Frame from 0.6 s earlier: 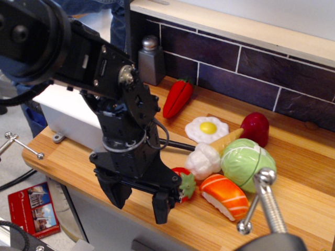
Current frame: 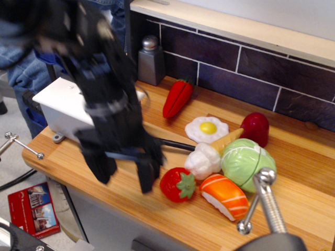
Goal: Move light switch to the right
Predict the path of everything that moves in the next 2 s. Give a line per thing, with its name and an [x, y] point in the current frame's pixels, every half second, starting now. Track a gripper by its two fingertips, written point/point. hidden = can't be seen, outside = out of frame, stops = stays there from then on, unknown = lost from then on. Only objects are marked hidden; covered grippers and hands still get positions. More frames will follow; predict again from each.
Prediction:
black two-finger gripper: [104, 183]/[146, 192] [68, 133]/[105, 138] [61, 103]/[92, 110] [69, 94]/[99, 104] [74, 95]/[104, 105]

